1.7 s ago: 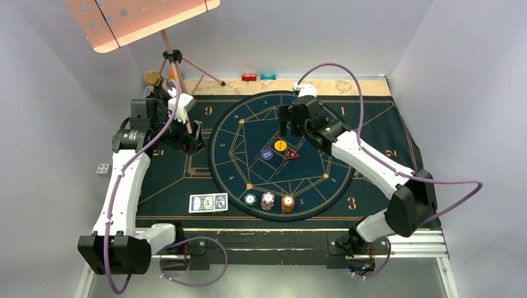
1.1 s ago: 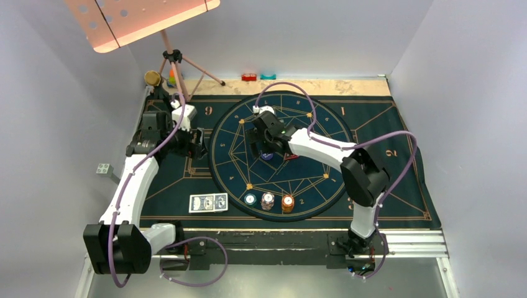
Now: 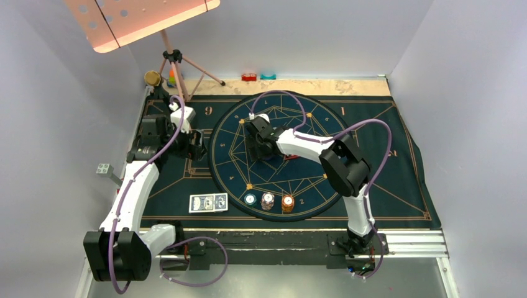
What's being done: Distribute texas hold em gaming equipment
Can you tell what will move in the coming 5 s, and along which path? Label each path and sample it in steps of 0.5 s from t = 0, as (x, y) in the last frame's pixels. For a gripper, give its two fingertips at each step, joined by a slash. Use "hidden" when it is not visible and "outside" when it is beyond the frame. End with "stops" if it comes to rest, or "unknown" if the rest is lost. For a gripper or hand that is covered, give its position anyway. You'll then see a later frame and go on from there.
yellow round blind button: hidden hidden hidden hidden hidden (280, 146) (280, 146) (280, 144) (285, 130) hidden hidden
right gripper: (256, 161)/(270, 157) (239, 164)/(252, 160) (222, 168)/(234, 163) (218, 167)/(231, 163) (225, 162)/(240, 159) (262, 148)/(278, 147) (273, 149)/(287, 147) (274, 147)/(287, 145) (280, 132)/(292, 130) (283, 125)/(297, 124) (281, 135)/(297, 134)

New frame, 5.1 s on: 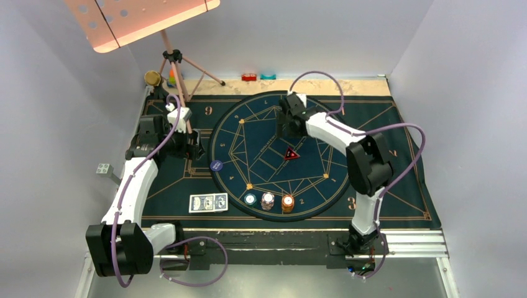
red triangular marker: (291, 155) (291, 155) (306, 164) (326, 178) (329, 182) (329, 182) hidden hidden hidden hidden hidden
right gripper: (281, 137)/(297, 137) (278, 152)/(295, 151) (295, 163)/(310, 163) (320, 171)/(332, 173) (316, 174)/(331, 176) (262, 178)/(276, 174) (241, 194)/(253, 187) (244, 205)/(257, 197) stops

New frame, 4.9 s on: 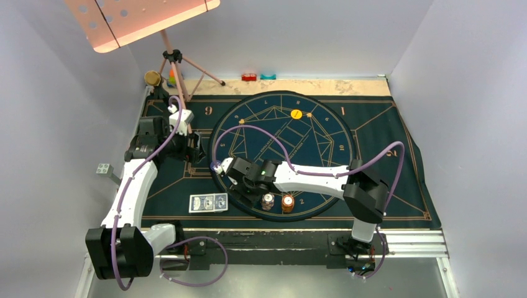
right gripper: (245, 204)/(256, 198) (245, 204)/(256, 198) (246, 205)/(256, 198) (246, 205)/(256, 198) (246, 205)/(256, 198) (237, 182)/(247, 176) (228, 169)/(238, 164) (225, 167)/(236, 162) (226, 166)/(239, 159) (233, 192)/(247, 183) (241, 205)/(253, 196)

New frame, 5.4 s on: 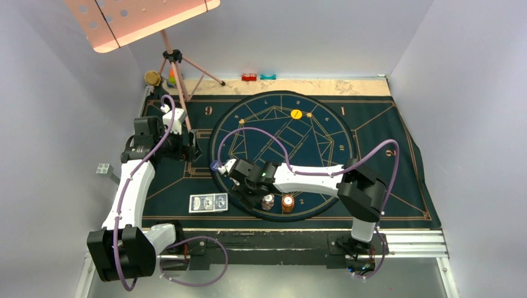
right gripper: (247, 205)/(257, 198) (247, 206)/(257, 198) (248, 207)/(258, 199) (248, 207)/(258, 199) (247, 205)/(257, 198) (250, 182)/(260, 177) (256, 151)/(266, 147) (269, 117)/(280, 115) (273, 118)/(285, 116) (266, 129)/(279, 126) (252, 152)/(266, 147)

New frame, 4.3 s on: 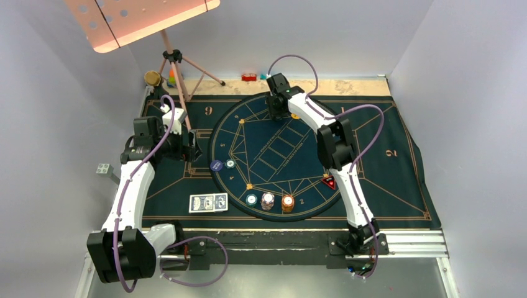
teal and white poker chip: (251, 200) (251, 200) (251, 200) (251, 200) hidden hidden hidden hidden hidden hidden (317, 188)
right gripper: (272, 120)/(285, 118) (258, 143)/(271, 138) (244, 165)/(257, 159) (242, 199)/(256, 190) (244, 202)/(257, 193) (246, 203)/(257, 196) (249, 202)/(259, 195) (258, 182)/(268, 177) (294, 178)/(305, 177) (309, 185)/(321, 186) (306, 185)/(321, 186)

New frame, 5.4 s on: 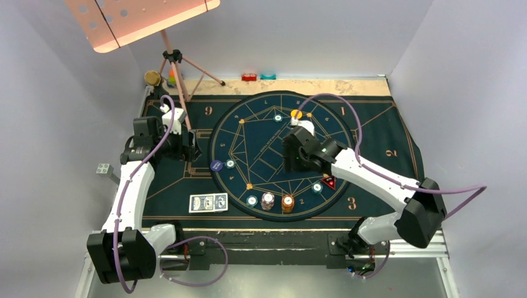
pink and white poker chip: (268, 198) (268, 198) (268, 198) (268, 198) (268, 198) hidden hidden (230, 151) stops
right gripper: (288, 172)/(304, 171) (266, 194)/(281, 189) (260, 203)/(274, 196) (262, 204)/(274, 197) (263, 203)/(273, 196) (254, 188)/(264, 182) (235, 161)/(245, 156) (227, 154)/(237, 149) (234, 159)/(245, 153) (245, 166)/(258, 159) (254, 186)/(268, 178)

